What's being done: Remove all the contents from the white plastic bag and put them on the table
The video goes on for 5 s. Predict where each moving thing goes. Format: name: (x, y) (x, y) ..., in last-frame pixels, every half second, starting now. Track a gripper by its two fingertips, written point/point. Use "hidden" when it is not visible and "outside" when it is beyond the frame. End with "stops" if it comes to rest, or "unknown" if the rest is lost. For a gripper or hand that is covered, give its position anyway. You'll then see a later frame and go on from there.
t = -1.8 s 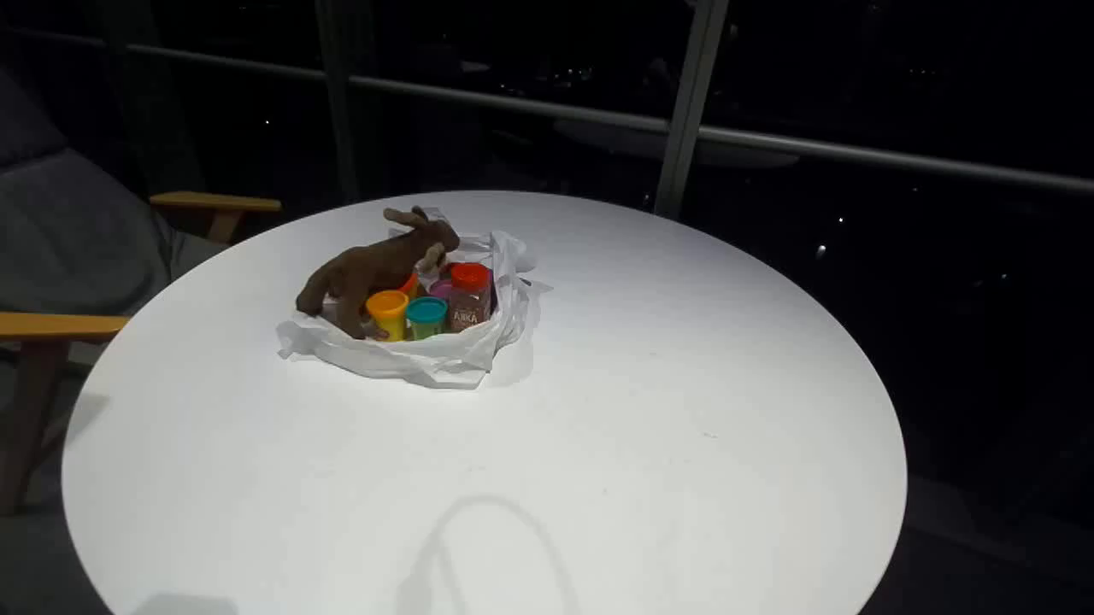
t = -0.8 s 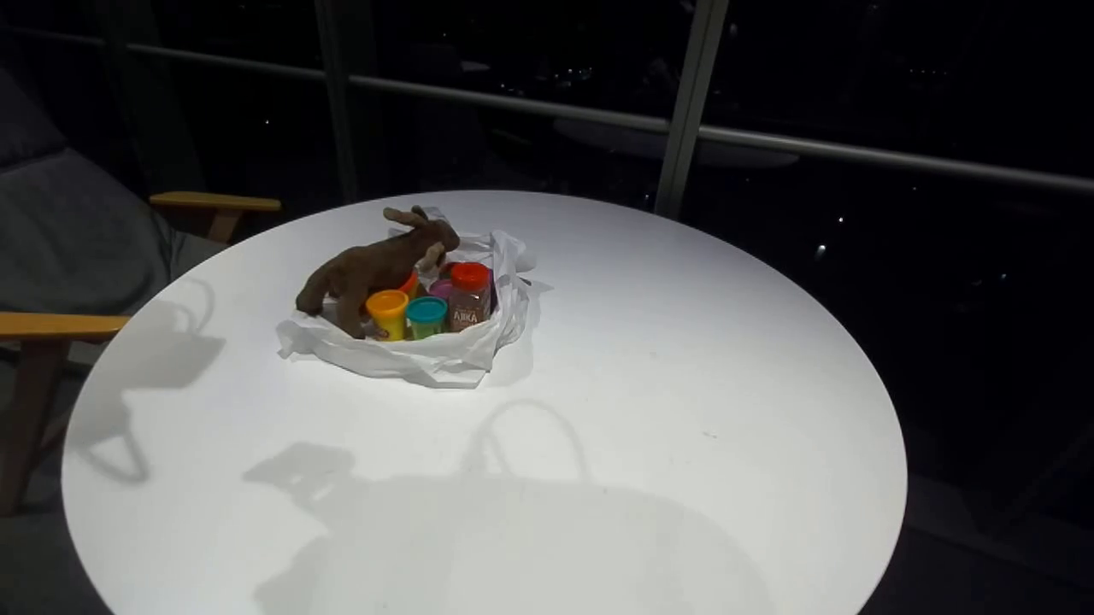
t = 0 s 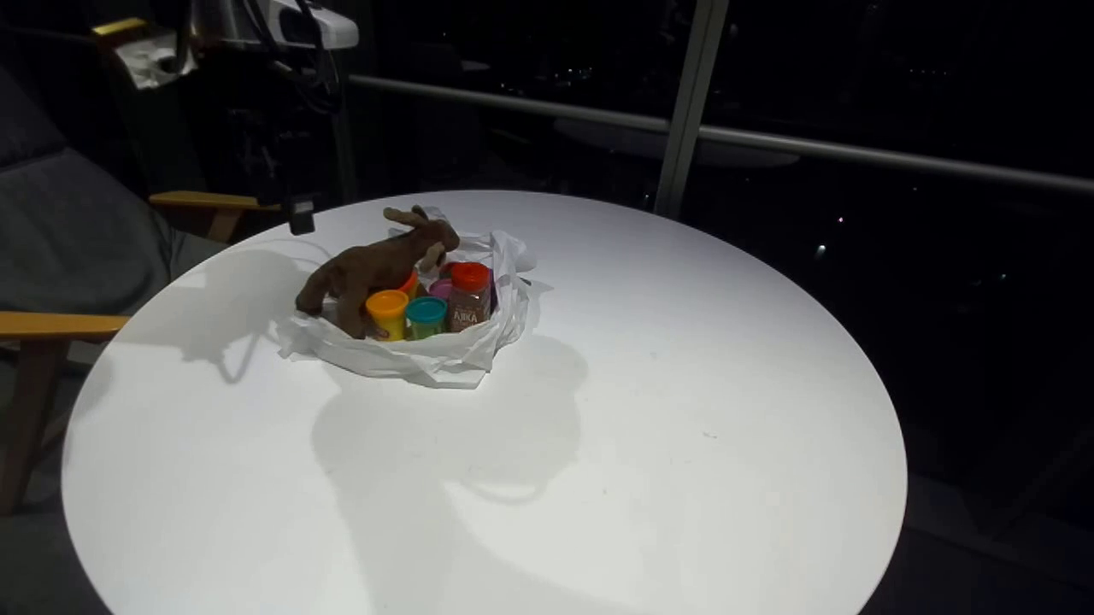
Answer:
brown plush moose: (374, 270) (377, 270) (377, 270) (374, 268) (371, 265) (368, 262) (330, 236) (289, 209) (244, 210) (211, 291) (270, 356)
gripper: (304, 231)/(271, 206) (354, 253)/(326, 235) (363, 245)/(338, 235) (374, 237)/(351, 234) (395, 263)/(372, 253) (369, 257)/(356, 245) (352, 254)/(350, 251) (329, 225)/(326, 221) (214, 181)/(212, 175) (181, 276)/(181, 267) (248, 342)/(249, 333)

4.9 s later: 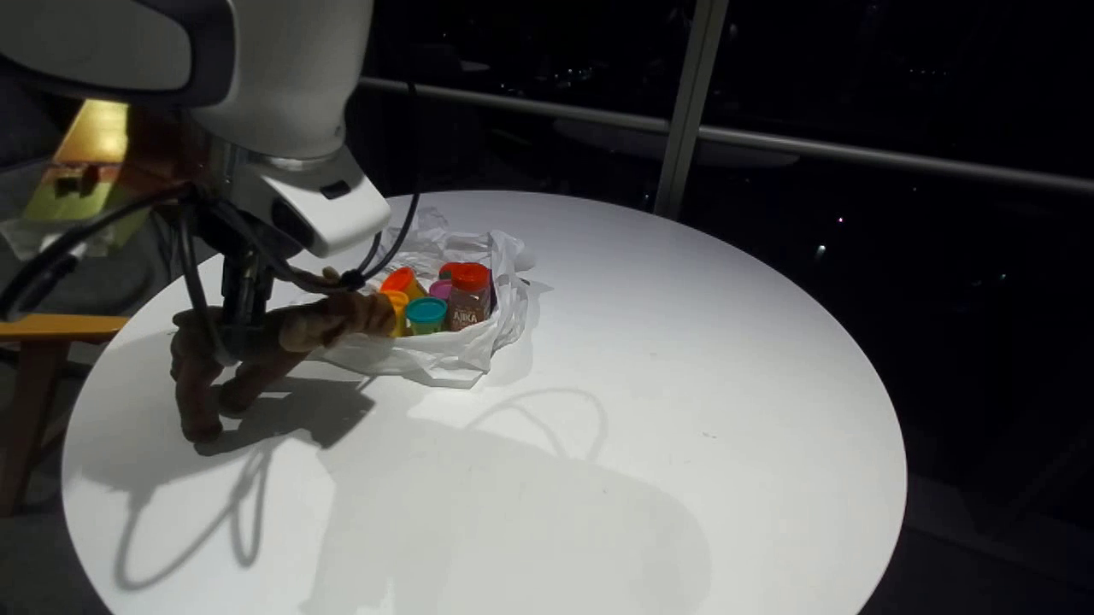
brown plush moose: (265, 350) (305, 395) stops
gripper: (241, 334)/(242, 324) (290, 401)/(294, 374) (317, 350)/(325, 289) (288, 203)/(290, 155) (301, 291)/(295, 251) (340, 312)/(324, 283) (359, 326)/(346, 298) (376, 317)/(366, 288) (381, 322)/(374, 292) (406, 319)/(400, 288) (401, 317)/(395, 284)

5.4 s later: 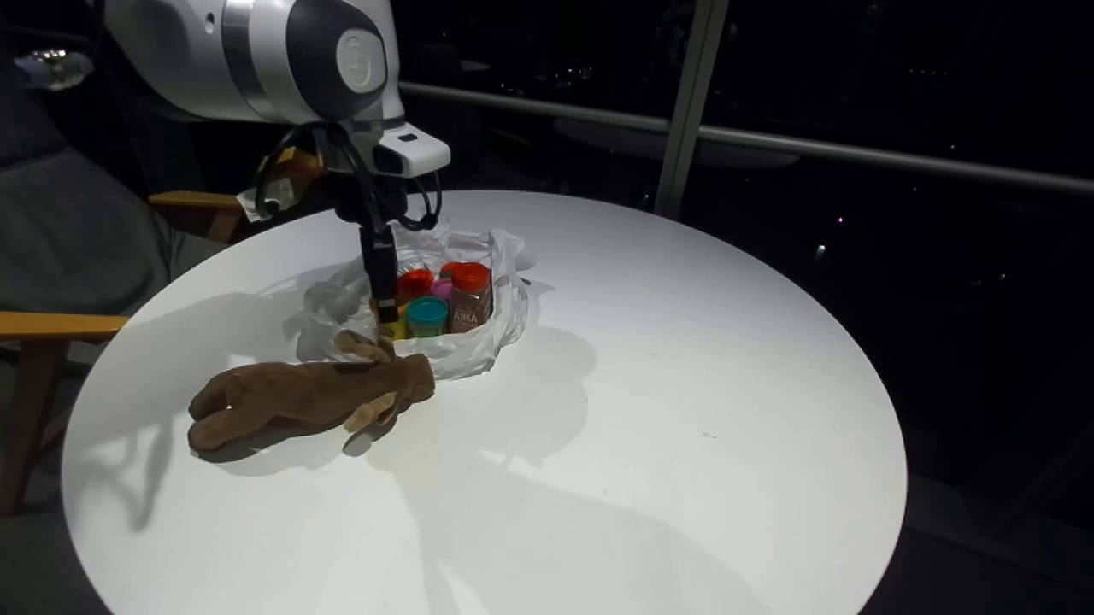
yellow tub with orange lid: (390, 316) (390, 316) (390, 316) (389, 316) (374, 312) (272, 281) (207, 276) (238, 332) stops
gripper: (390, 320)/(383, 286) (400, 324)/(392, 290) (386, 321)/(376, 286) (393, 323)/(384, 297) (391, 322)/(385, 302) (309, 277)/(304, 256) (189, 278)/(186, 255) (243, 340)/(238, 318) (258, 314)/(249, 276) (349, 253)/(345, 211) (381, 275)/(385, 232)

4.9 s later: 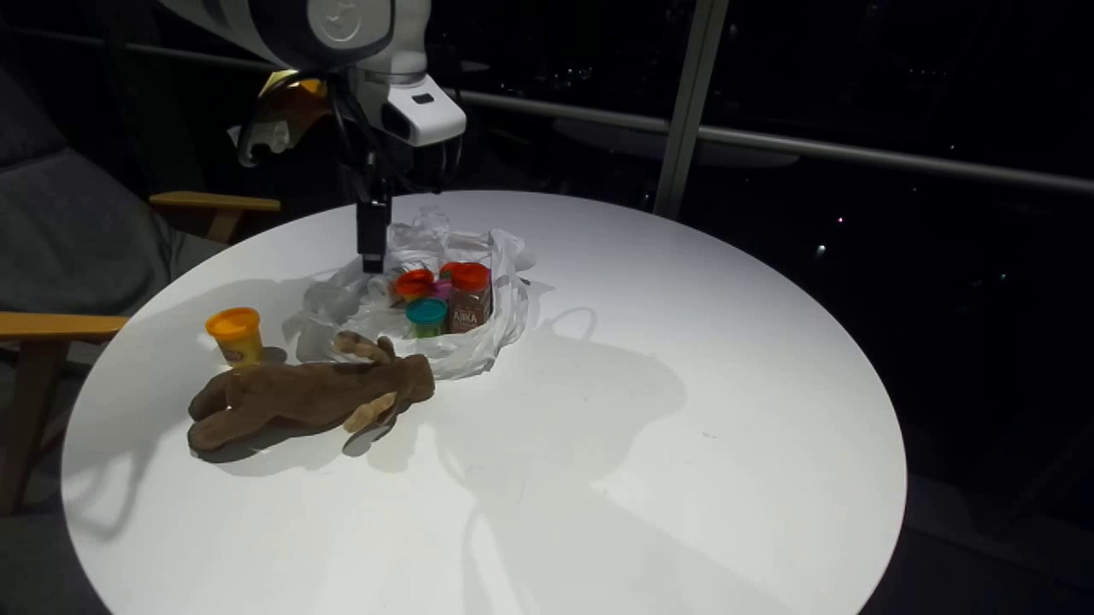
yellow tub with red lid: (415, 290) (415, 290) (414, 292) (414, 292) (391, 250) (346, 212) (365, 229) (441, 273) (481, 346) (501, 388) (504, 395)
gripper: (375, 270)/(377, 227) (400, 295)/(404, 253) (413, 295)/(416, 256) (423, 294)/(423, 273) (410, 268)/(411, 247) (339, 196)/(343, 173) (341, 236)/(359, 203) (431, 273)/(452, 234) (480, 360)/(499, 323) (498, 409)/(518, 366) (475, 309)/(494, 249)

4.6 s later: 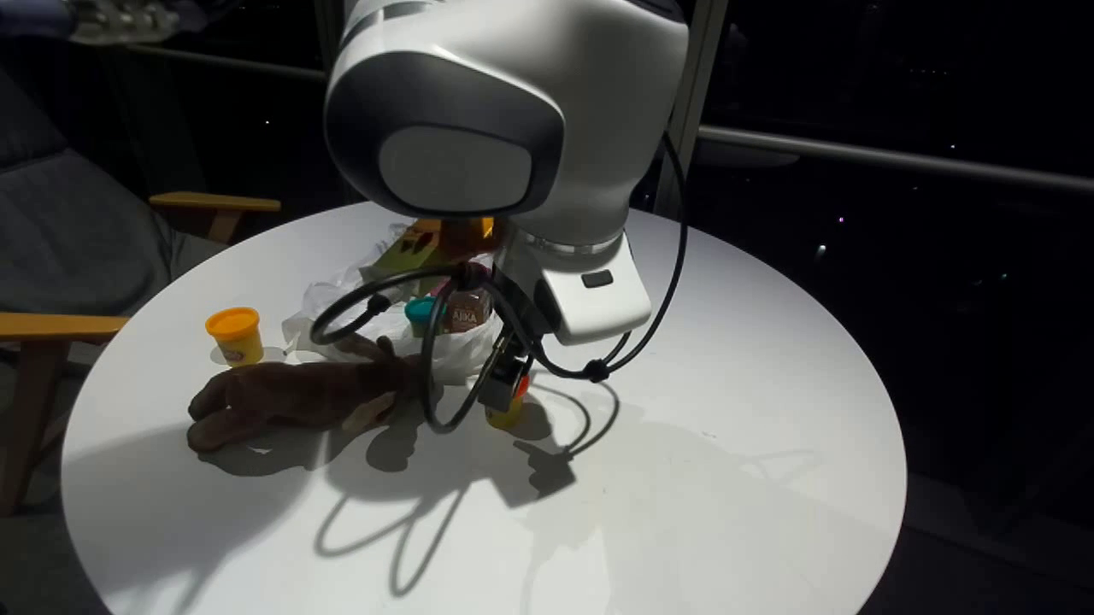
spice bottle with red cap: (468, 302) (468, 302) (468, 302) (468, 302) (468, 302) (468, 302) (467, 297) (465, 289) (427, 246) (323, 280) (221, 364)
gripper: (499, 408)/(523, 358) (460, 276)/(474, 219) (427, 209)/(430, 164) (429, 238)/(435, 202) (457, 278)/(465, 241) (474, 294)/(481, 257) (481, 291)/(485, 271) (473, 286)/(478, 266) (451, 213)/(456, 194) (318, 238)/(338, 213) (187, 344)/(236, 305)

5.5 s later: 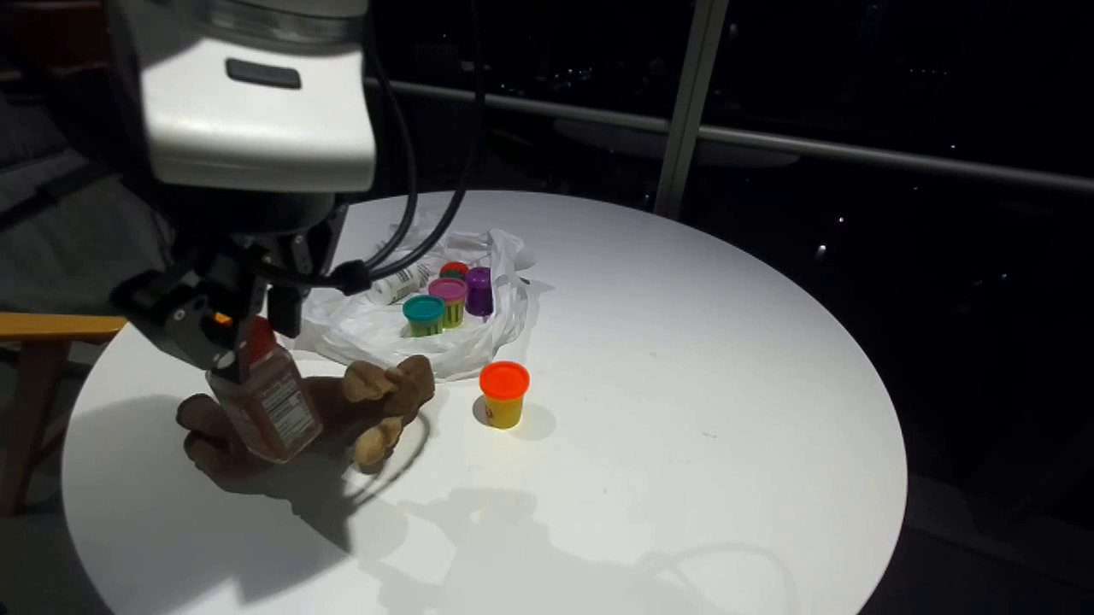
spice bottle with red cap: (263, 391) (349, 448) (373, 483) stops
gripper: (234, 375)/(280, 334) (326, 394)/(368, 351) (400, 315)/(434, 276) (360, 233)/(383, 201) (347, 239)/(359, 194) (425, 287)/(408, 261) (430, 290)/(408, 264) (441, 299)/(418, 273) (436, 323)/(412, 296) (430, 331)/(415, 313) (430, 315)/(417, 299)

